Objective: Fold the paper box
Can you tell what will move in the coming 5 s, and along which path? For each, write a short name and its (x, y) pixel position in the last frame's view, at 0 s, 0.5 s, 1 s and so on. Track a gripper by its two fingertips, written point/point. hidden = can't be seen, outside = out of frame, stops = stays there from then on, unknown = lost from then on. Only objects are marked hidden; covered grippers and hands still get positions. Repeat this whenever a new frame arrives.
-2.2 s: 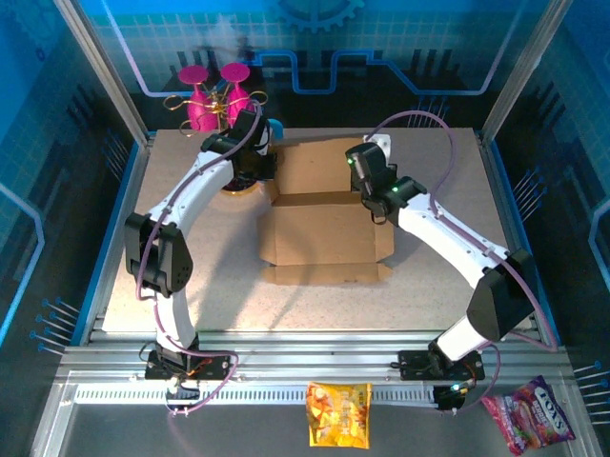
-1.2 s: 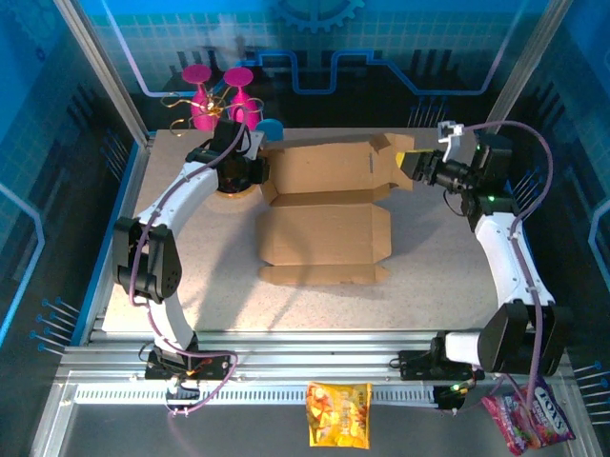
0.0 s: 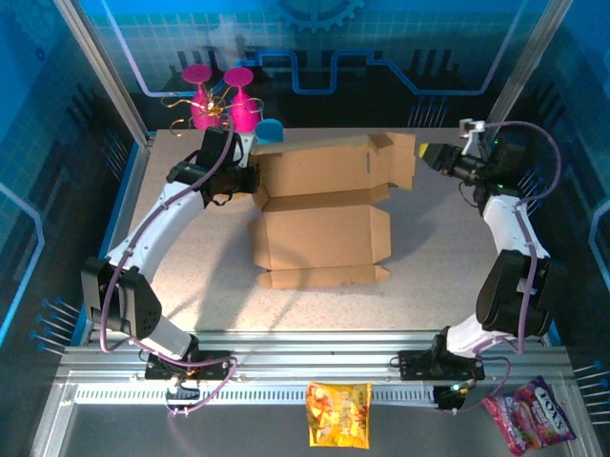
brown cardboard box: (325, 209) (318, 213) (312, 216) (312, 215) (313, 212) (314, 211) (313, 208) (319, 208) (318, 213) (316, 219) (317, 220)
robot's right gripper: (419, 148)/(426, 150) (392, 162)/(398, 162) (378, 172)/(384, 170) (369, 175)/(377, 170) (356, 169)/(370, 162) (350, 162)/(366, 154) (348, 154)/(355, 151) (352, 153)/(362, 151) (357, 162)/(367, 159) (366, 167)/(368, 166) (370, 162)/(372, 162)

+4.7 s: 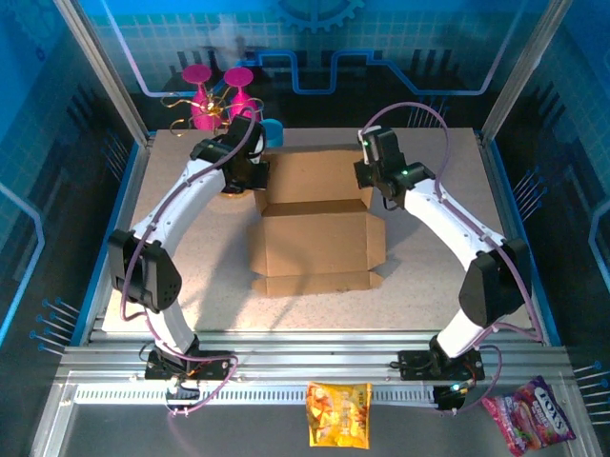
brown cardboard box: (316, 220) (318, 219) (319, 218) (320, 219) (323, 221) stops
robot's left gripper: (257, 181)/(259, 181) (258, 180)/(260, 180) (259, 180)/(261, 180) (259, 180)/(261, 180) (259, 180)/(261, 180) (260, 190)/(265, 190) (268, 188)/(276, 188) (269, 188)/(270, 188) (268, 191)/(270, 191) (269, 189)/(284, 189) (269, 193)/(275, 192)
robot's right gripper: (369, 166)/(370, 165) (367, 164)/(372, 162) (358, 176)/(372, 173) (367, 179)/(378, 177) (373, 171)/(374, 171) (371, 178)/(372, 178) (374, 176)/(375, 176) stops

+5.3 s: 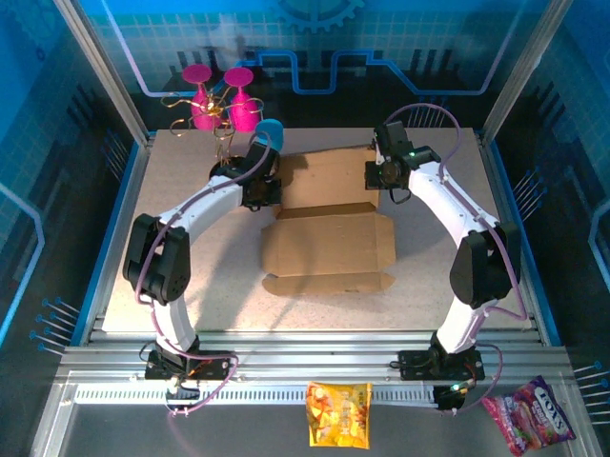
brown cardboard box: (328, 219) (346, 217) (365, 216) (383, 214) (375, 205) (369, 196) (368, 191) (360, 196) (352, 207) (349, 211) (345, 212)
robot's left gripper: (270, 197)/(271, 197) (265, 192)/(277, 192) (273, 181)/(299, 174) (294, 246)/(315, 230) (325, 258)/(343, 240) (325, 244)/(338, 231) (330, 222)/(330, 222) (304, 204)/(305, 204) (290, 190)/(291, 191) (295, 185)/(295, 186) (287, 174)/(299, 187)
robot's right gripper: (375, 179)/(376, 179) (377, 179)/(378, 179) (404, 193)/(405, 193) (441, 223)/(442, 223) (427, 228)/(427, 229) (422, 226)/(423, 227) (416, 222)/(421, 232) (408, 187)/(420, 210) (354, 141)/(368, 165) (334, 147)/(341, 160) (340, 156)/(341, 157)

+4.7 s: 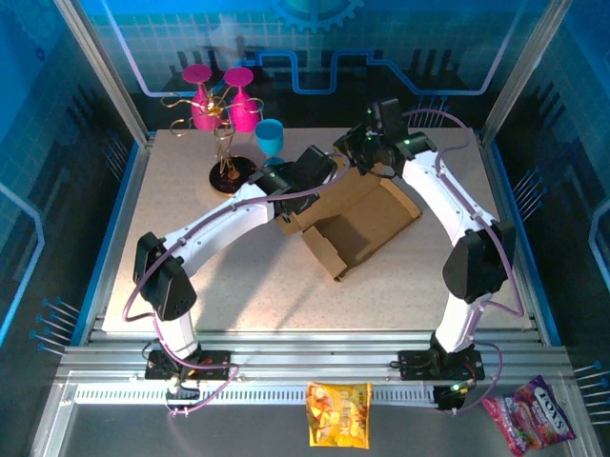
brown cardboard box: (348, 211) (344, 213) (342, 214) (341, 215) (343, 211) (348, 204) (349, 200) (350, 198) (351, 199) (355, 202) (360, 207)
robot's left gripper: (295, 184)/(295, 184) (250, 155)/(273, 159) (234, 217)/(240, 210) (266, 255)/(268, 250) (284, 249)/(287, 239) (270, 235)/(272, 224) (287, 224)/(288, 215) (293, 219)/(294, 211) (300, 210)/(300, 202) (305, 218)/(311, 210) (312, 235)/(322, 230)
robot's right gripper: (335, 150)/(337, 154) (352, 155)/(352, 156) (359, 158)/(359, 158) (359, 160)/(359, 160) (368, 159)/(368, 160) (379, 151)/(379, 151) (384, 147)/(384, 148) (384, 149)/(384, 150) stops

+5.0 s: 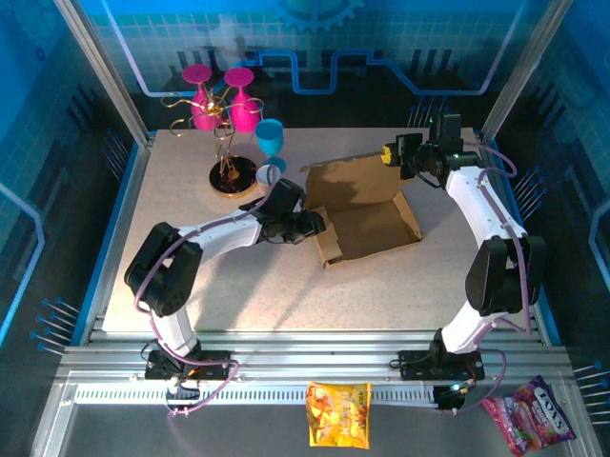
brown cardboard box: (360, 207) (361, 212) (363, 216) (359, 212) (343, 203) (343, 208) (343, 210) (342, 212) (338, 207) stops
robot's left gripper: (312, 235)/(322, 230) (307, 247)/(319, 244) (312, 248)/(316, 247) (305, 245)/(306, 245) (282, 233)/(282, 233) (283, 236)/(283, 236) (283, 236)/(285, 236) (278, 244)/(288, 244) (276, 247)/(289, 246) (281, 252)/(289, 251) (282, 245)/(284, 245)
robot's right gripper: (382, 153)/(382, 154) (379, 158)/(379, 158) (378, 163)/(378, 164) (400, 137)/(408, 164) (400, 218)/(416, 226) (381, 247)/(393, 249) (386, 249)/(387, 249) stops

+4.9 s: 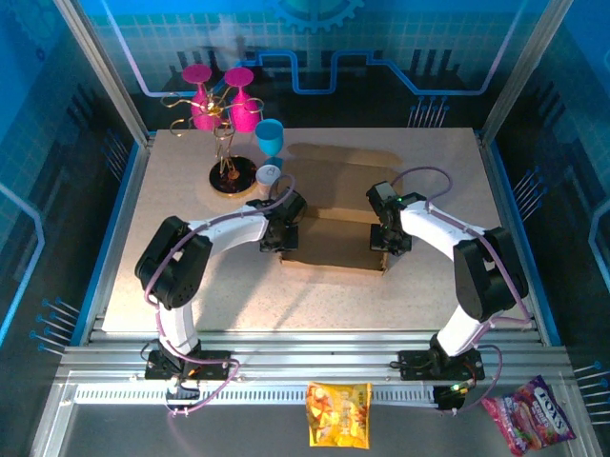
robot's left gripper: (283, 246)/(284, 246) (277, 242)/(292, 243) (280, 234)/(293, 235) (282, 238)/(283, 238) (278, 238)/(284, 239) (274, 235)/(288, 235) (278, 247)/(281, 247) (277, 247)/(278, 247) stops
robot's right gripper: (386, 249)/(387, 249) (385, 245)/(385, 245) (385, 245)/(385, 245) (385, 245)/(385, 245) (384, 244)/(384, 244) (384, 244)/(384, 244) (383, 244)/(383, 244) (372, 234)/(389, 235) (398, 176)/(415, 186) (380, 180)/(391, 187) (380, 183)/(388, 186)

